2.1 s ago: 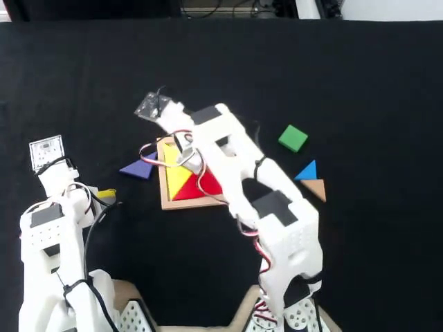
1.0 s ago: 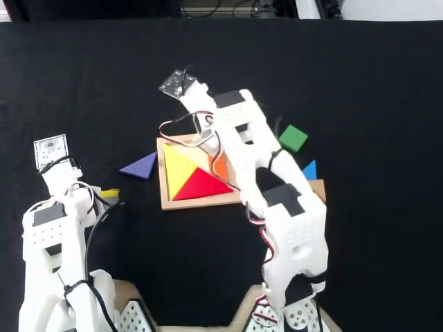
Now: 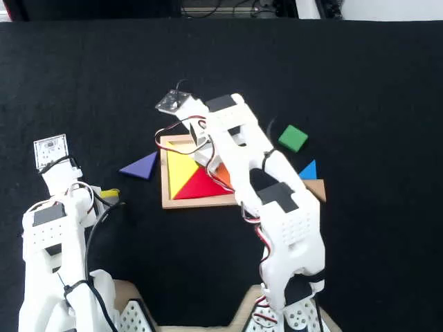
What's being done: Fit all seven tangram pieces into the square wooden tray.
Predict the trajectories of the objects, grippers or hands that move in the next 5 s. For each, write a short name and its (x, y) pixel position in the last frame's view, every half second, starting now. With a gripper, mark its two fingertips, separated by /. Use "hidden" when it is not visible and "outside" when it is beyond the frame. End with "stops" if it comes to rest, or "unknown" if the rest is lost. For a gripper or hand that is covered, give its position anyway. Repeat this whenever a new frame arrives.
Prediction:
large yellow triangle: (179, 169) (180, 169) (181, 169) (175, 178) (175, 178) (175, 178) (176, 175) stops
large red triangle: (202, 187) (202, 187) (203, 188) (200, 195) (199, 196) (199, 196) (200, 191) stops
left gripper: (118, 192)/(118, 201) (118, 192)/(118, 201) (118, 192)/(118, 201) (118, 192)/(118, 201) (118, 192)/(118, 201) (118, 192)/(118, 201) (112, 189)/(112, 198) (104, 169)/(105, 179) (120, 166)/(118, 178) (52, 227)/(50, 237) (53, 246)/(55, 254)
right gripper: (220, 163)/(226, 156) (219, 162)/(224, 156) (217, 162)/(223, 156) (206, 170)/(211, 163) (210, 169)/(216, 162) (211, 169)/(217, 162) (212, 155)/(218, 148) (219, 137)/(225, 131) (217, 134)/(225, 127) (188, 169)/(195, 159) (154, 182)/(155, 160)

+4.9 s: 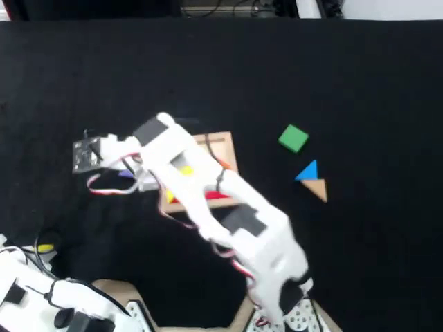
square wooden tray: (198, 172) (198, 172) (198, 172) (210, 174) stops
large yellow triangle: (176, 174) (176, 174) (176, 174) (190, 172) stops
large red triangle: (200, 190) (200, 190) (200, 190) (210, 192) stops
orange parallelogram: (223, 174) (223, 174) (223, 174) (234, 182) stops
purple triangle: (140, 168) (140, 168) hidden (160, 167) hidden (213, 104) hidden (246, 147) hidden hidden hidden
left gripper: (53, 246)/(55, 254) (53, 247)/(55, 254) (54, 248)/(55, 254) (54, 248)/(55, 254) (54, 248)/(55, 254) (63, 239)/(62, 247) (101, 211)/(101, 220) (126, 195)/(126, 203) stops
right gripper: (155, 183)/(156, 160) (147, 181)/(147, 156) (149, 177)/(147, 158) (156, 176)/(154, 158) (151, 152)/(151, 134) (193, 126)/(202, 110) (232, 141)/(244, 126) (246, 157)/(257, 144) (240, 163)/(249, 148) (232, 170)/(240, 154) (226, 172)/(234, 156)

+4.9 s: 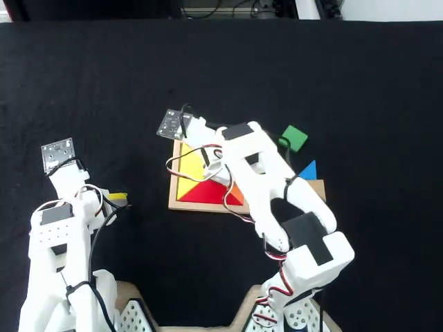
purple triangle: hidden hidden hidden hidden hidden (241, 160) (228, 151) hidden hidden hidden hidden
right gripper: (226, 172)/(234, 156) (226, 172)/(234, 156) (232, 169)/(240, 153) (242, 168)/(250, 153) (254, 169)/(264, 155) (264, 170)/(273, 158) (251, 167)/(258, 156) (234, 165)/(240, 156) (228, 160)/(233, 152) (231, 159)/(236, 151) (226, 163)/(230, 155)

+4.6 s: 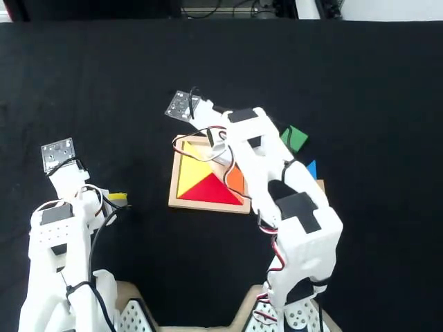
large yellow triangle: (192, 170) (188, 173) (185, 175) stops
right gripper: (232, 159)/(237, 151) (224, 164)/(228, 156) (216, 169)/(220, 160) (220, 168)/(224, 160) (224, 168)/(228, 159) (227, 167)/(231, 159) (225, 166)/(230, 158) (221, 167)/(225, 158) (230, 165)/(234, 157) (232, 167)/(236, 158) (229, 171)/(234, 163)

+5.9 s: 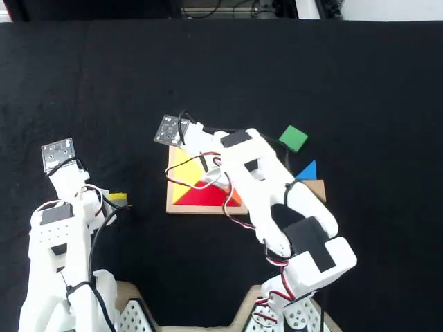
right gripper: (224, 178)/(229, 170) (241, 171)/(247, 163) (258, 163)/(264, 156) (266, 155)/(274, 147) (272, 147)/(281, 139) (268, 148)/(278, 141) (251, 164)/(257, 158) (243, 170)/(248, 165) (306, 157)/(320, 157) (324, 172)/(343, 171) (318, 187)/(337, 182)

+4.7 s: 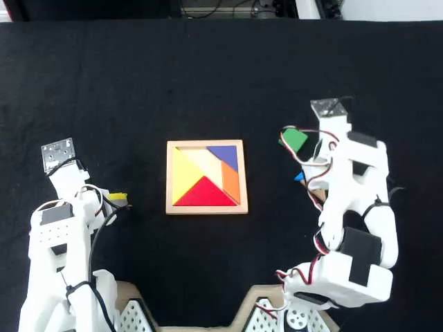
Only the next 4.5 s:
right gripper: (319, 185)/(340, 183) (317, 189)/(335, 182) (316, 191)/(332, 184) (313, 196)/(327, 189) (315, 196)/(327, 186) (315, 195)/(327, 186) (315, 195)/(327, 185) (315, 194)/(327, 184) (315, 192)/(327, 183) (315, 190)/(327, 180)

